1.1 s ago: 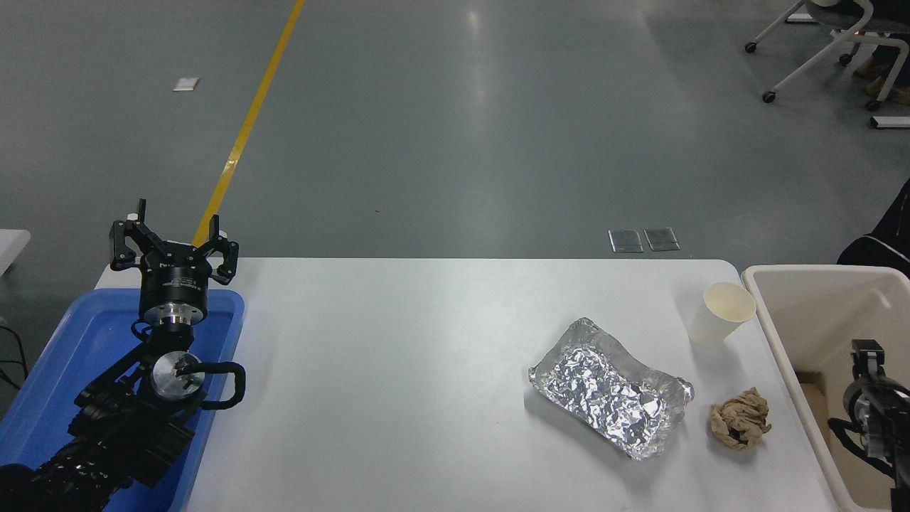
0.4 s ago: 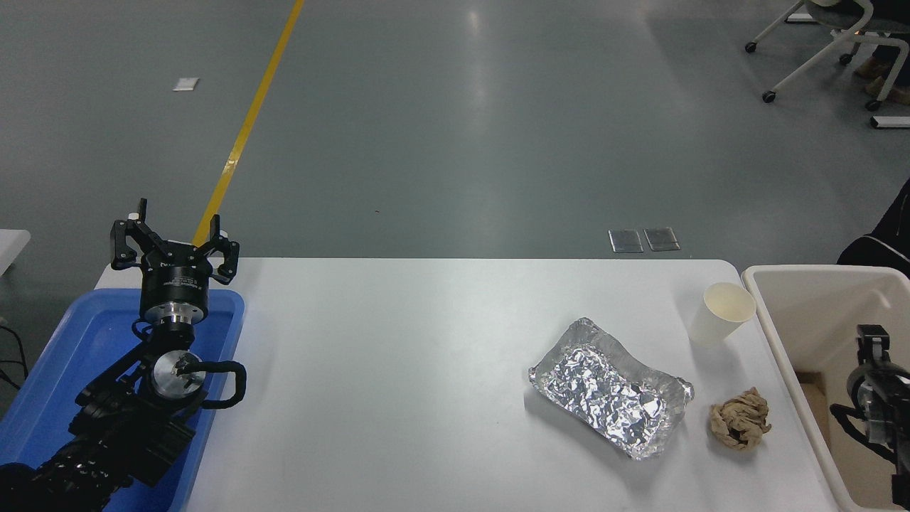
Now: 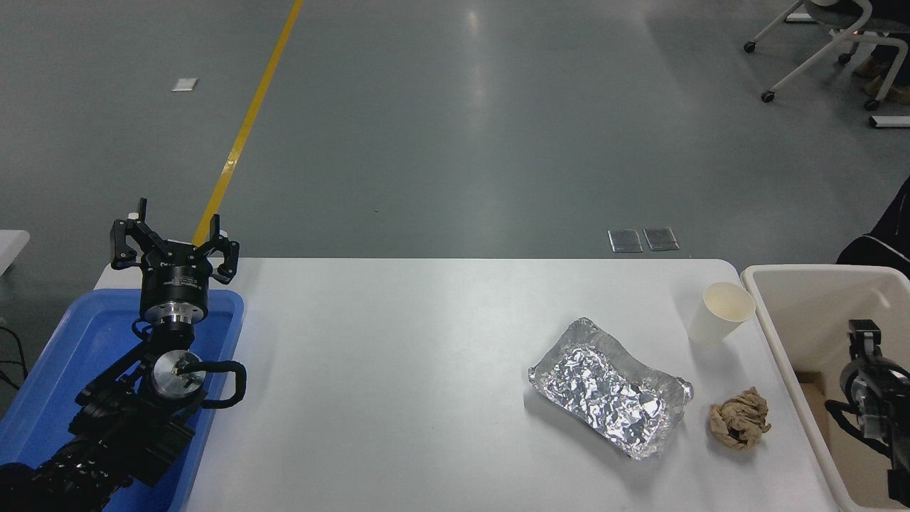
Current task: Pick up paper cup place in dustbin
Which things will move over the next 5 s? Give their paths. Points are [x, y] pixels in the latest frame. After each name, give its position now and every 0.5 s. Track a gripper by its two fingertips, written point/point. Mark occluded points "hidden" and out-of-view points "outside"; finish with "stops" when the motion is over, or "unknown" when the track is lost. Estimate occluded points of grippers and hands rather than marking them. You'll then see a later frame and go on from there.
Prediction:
white paper cup: [721, 313] [721, 313] [721, 313] [721, 313] [721, 313] [721, 313] [721, 313] [721, 313] [721, 313] [722, 310] [738, 299]
robot's right gripper: [857, 341]/[861, 397] [835, 278]/[844, 332] [752, 204]/[797, 242] [653, 243]/[714, 264] [660, 231]/[730, 250] [718, 226]/[786, 248] [752, 258]/[811, 282] [742, 293]/[798, 316] [724, 312]/[770, 329] [735, 322]/[735, 322] [754, 308]/[754, 308]

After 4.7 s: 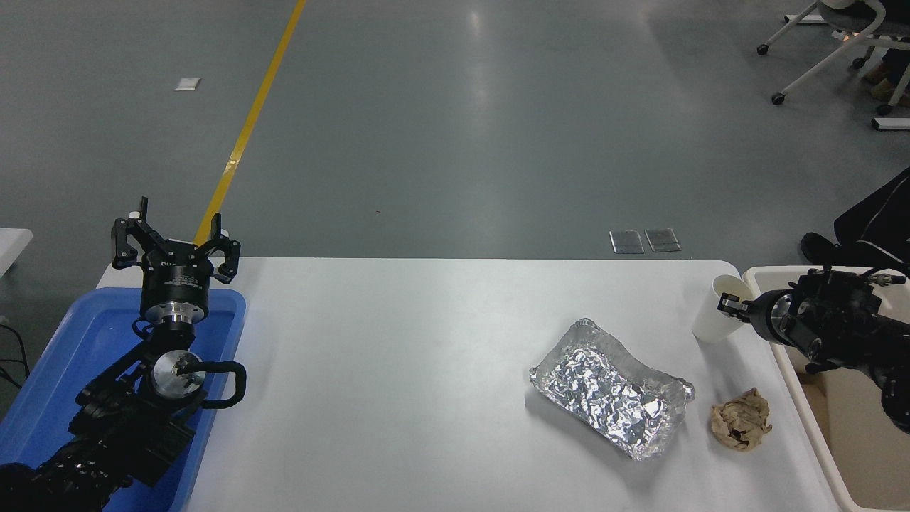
white paper cup: [722, 309] [747, 294] [770, 268] [789, 200] [811, 150] [848, 212] [879, 267] [887, 311] [872, 356] [843, 390] hidden
robot's right gripper: [740, 321]/[740, 321] [764, 298]/[764, 298] [795, 290]/[795, 290] [816, 200]/[816, 200] [834, 149]/[834, 149] [882, 225]/[882, 225] outside outside [897, 338]/outside [891, 343]/outside [867, 341]/outside

